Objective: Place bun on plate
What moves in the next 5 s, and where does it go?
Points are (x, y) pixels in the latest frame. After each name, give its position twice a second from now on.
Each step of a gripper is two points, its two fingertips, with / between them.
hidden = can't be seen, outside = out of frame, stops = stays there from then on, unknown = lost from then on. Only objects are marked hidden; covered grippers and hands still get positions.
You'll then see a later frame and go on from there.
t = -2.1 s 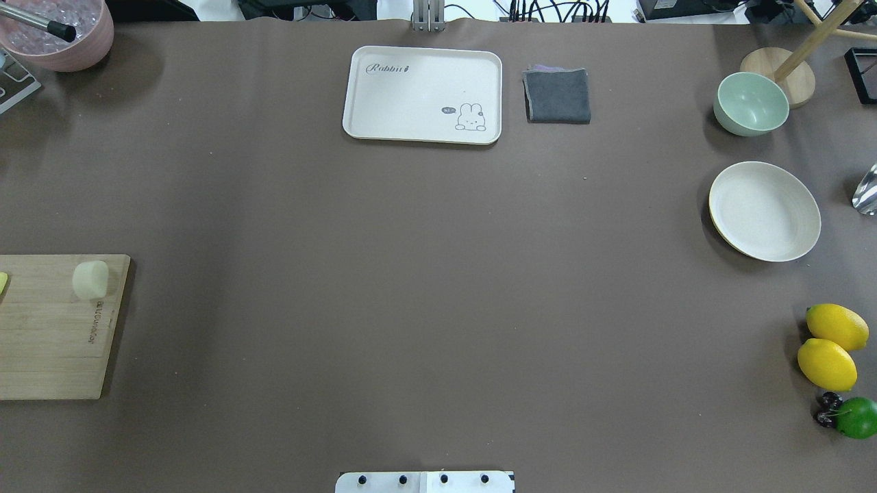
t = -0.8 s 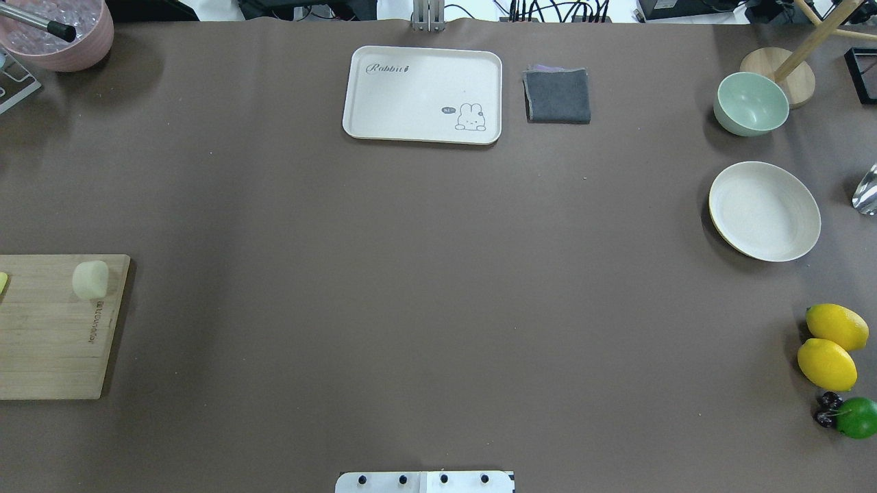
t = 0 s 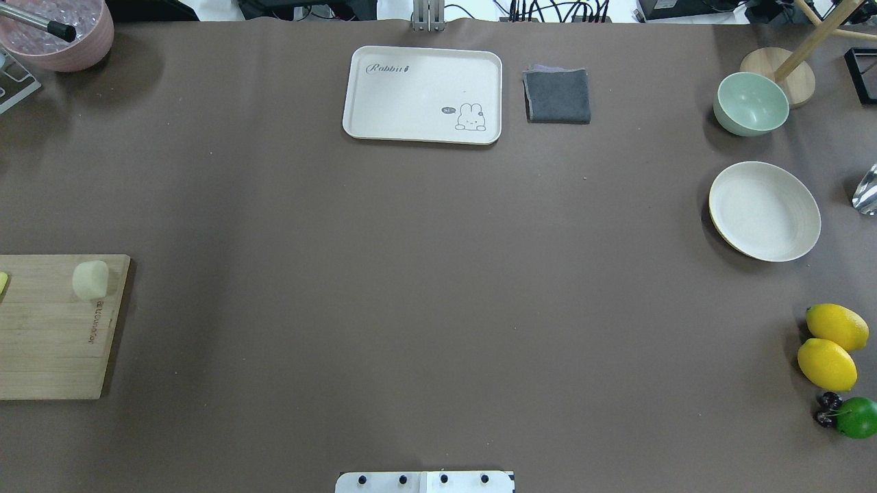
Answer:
robot's right gripper: outside outside outside outside outside outside (850, 194)/outside (836, 205)/outside (817, 206)/(860, 201) (797, 215)/(840, 211) (799, 226)/(841, 222)

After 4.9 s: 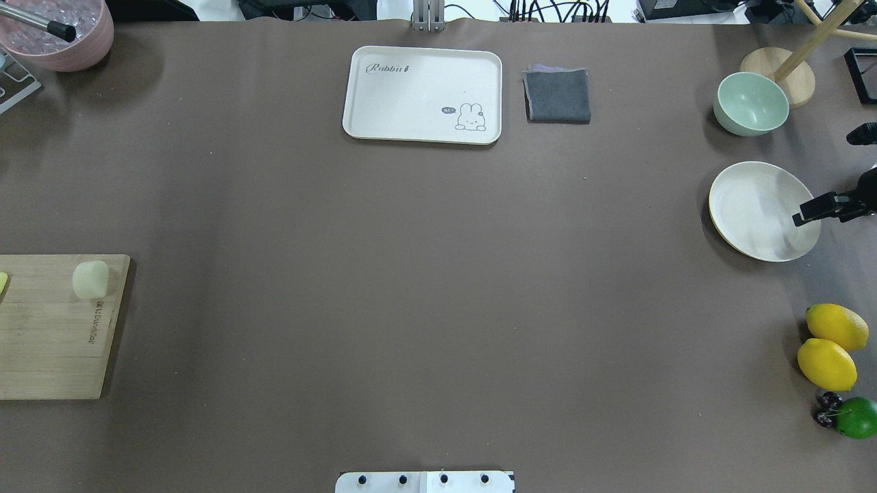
round white plate: (765, 211) (765, 214) (767, 232) (742, 210) (700, 177) (558, 190) (443, 232) (414, 260) stops
robot's left gripper: outside outside outside outside outside outside outside outside outside/(2, 185) (21, 230)/(71, 230) (53, 254)/(104, 257)
robot's right gripper: (798, 225)/(841, 221) (804, 232)/(836, 229) (809, 228)/(814, 228) (801, 211)/(803, 212) (739, 176)/(740, 177) (554, 204)/(556, 205) (474, 253)/(476, 253) (465, 269)/(467, 270) (460, 244)/(490, 253) (479, 201)/(524, 219) (492, 182)/(538, 201)

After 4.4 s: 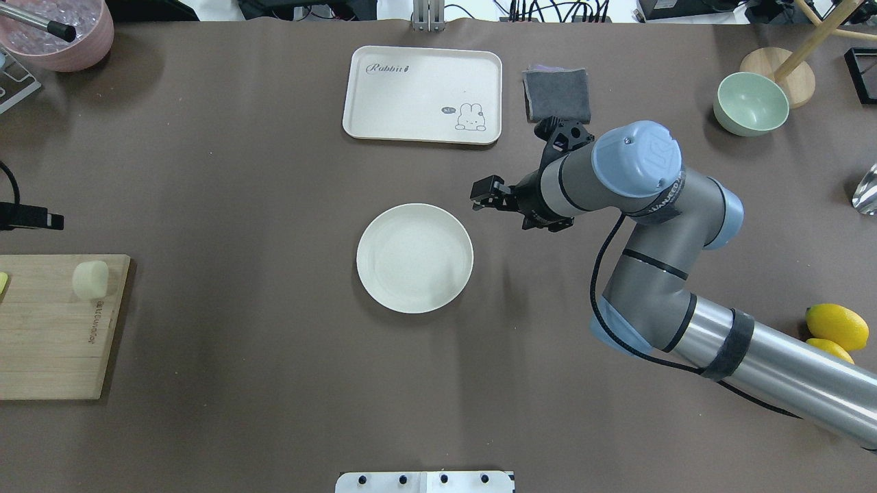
pale steamed bun: (92, 279) (92, 279) (92, 279) (92, 279) (92, 279) (85, 276) (118, 238) (192, 200) (287, 192) (334, 218) (381, 244)
robot's left gripper: (8, 222)/(57, 221) (52, 251)/(103, 254) (59, 262)/(109, 266) (68, 272)/(111, 277) (78, 277)/(104, 279) (82, 277)/(90, 278) (92, 250)/(100, 251) (189, 179)/(197, 179) (307, 195)/(316, 195) (366, 236)/(375, 235) (402, 254)/(413, 253)
robot's right gripper: (473, 209)/(518, 227) (491, 185)/(536, 203) (496, 178)/(541, 197) (498, 177)/(543, 196) (498, 178)/(543, 196) (498, 177)/(544, 196) (500, 178)/(546, 196) (535, 171)/(580, 189) (613, 153)/(659, 167) (631, 150)/(678, 161) (631, 149)/(678, 161)

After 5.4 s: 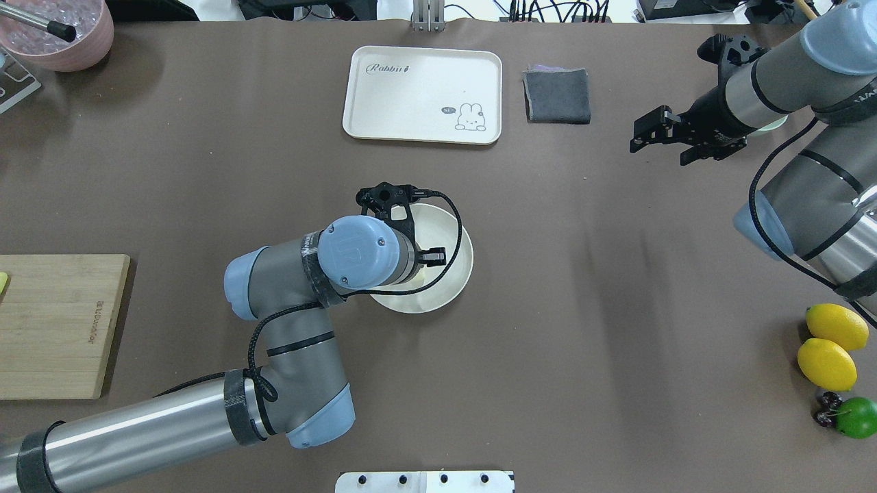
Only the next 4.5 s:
robot's left gripper: (408, 261)/(420, 260) (400, 261)/(437, 259) (340, 194)/(393, 194) (233, 118)/(288, 121) (156, 96)/(213, 100) (19, 76)/(81, 83) outside outside outside outside
robot's right gripper: (632, 149)/(678, 161) (633, 149)/(679, 161) (653, 157)/(699, 167) (778, 164)/(827, 163) outside outside outside outside stops

